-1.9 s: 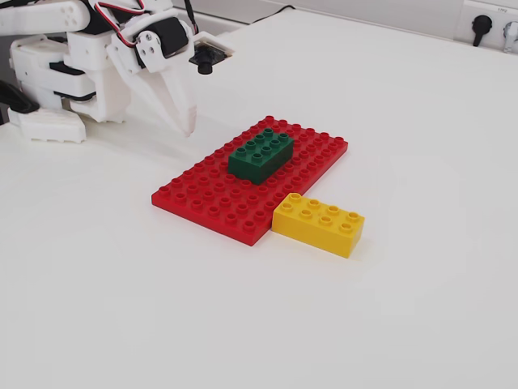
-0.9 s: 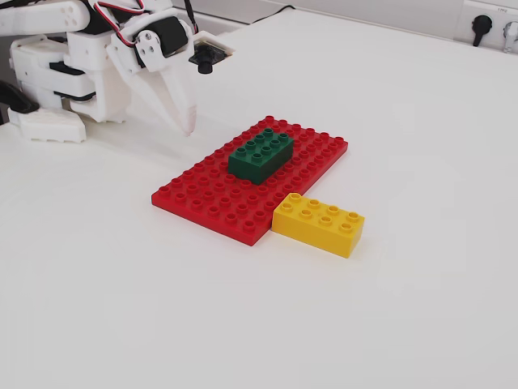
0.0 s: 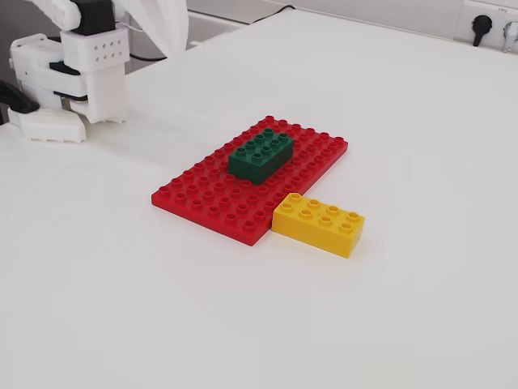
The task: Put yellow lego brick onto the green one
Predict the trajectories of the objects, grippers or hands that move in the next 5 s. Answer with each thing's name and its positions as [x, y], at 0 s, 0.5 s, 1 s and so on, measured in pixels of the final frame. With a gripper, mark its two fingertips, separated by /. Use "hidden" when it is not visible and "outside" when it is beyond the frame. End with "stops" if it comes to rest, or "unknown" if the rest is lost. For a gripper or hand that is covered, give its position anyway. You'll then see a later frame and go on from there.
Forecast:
yellow lego brick: [318, 224] [318, 224] [318, 224] [318, 224] [318, 224] [318, 224] [318, 224] [317, 226] [329, 220] [345, 211] [360, 203]
white robot gripper: [175, 60]/[181, 58] [202, 100]/[215, 98] [242, 128]/[269, 123] [272, 151]/[314, 139] [274, 182]/[310, 166] [293, 190]/[325, 170] [300, 218]/[328, 196] [293, 232]/[317, 210] [300, 226]/[333, 204] [312, 215]/[355, 195] [323, 204]/[378, 185]

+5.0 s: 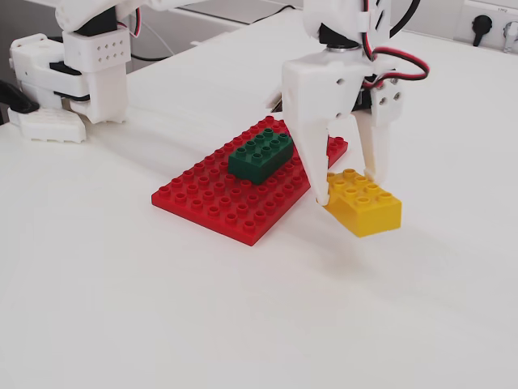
yellow lego brick: [360, 203] [316, 155] [272, 107] [254, 105] [252, 119] [246, 120] [247, 123] [258, 123] [257, 130] [259, 133] [264, 134]
white robot gripper: [323, 204]/[378, 185] [290, 152]/[341, 145] [257, 100]/[304, 105] [244, 96]/[287, 107] [244, 111]/[283, 125] [237, 111]/[276, 128] [237, 115]/[276, 129] [246, 116]/[285, 128] [245, 122]/[284, 135] [246, 124]/[285, 138] [251, 125]/[290, 140]

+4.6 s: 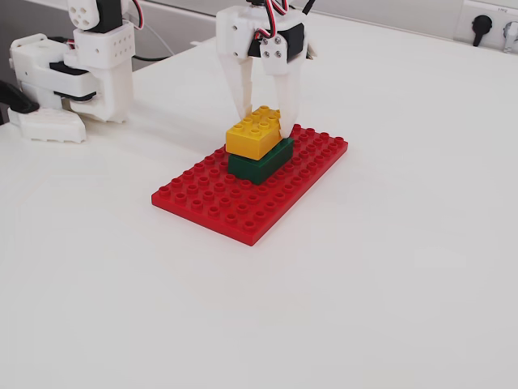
yellow lego brick: [259, 133] [265, 135] [257, 135] [249, 135] [256, 134] stops
white robot gripper: [246, 124]/[286, 138] [253, 126]/[291, 140] [244, 126]/[283, 142] [236, 127]/[275, 144] [242, 127]/[282, 142] [248, 126]/[287, 141] [248, 126]/[288, 141] [246, 125]/[288, 140] [243, 123]/[287, 137] [251, 104]/[299, 114] [236, 62]/[253, 63]

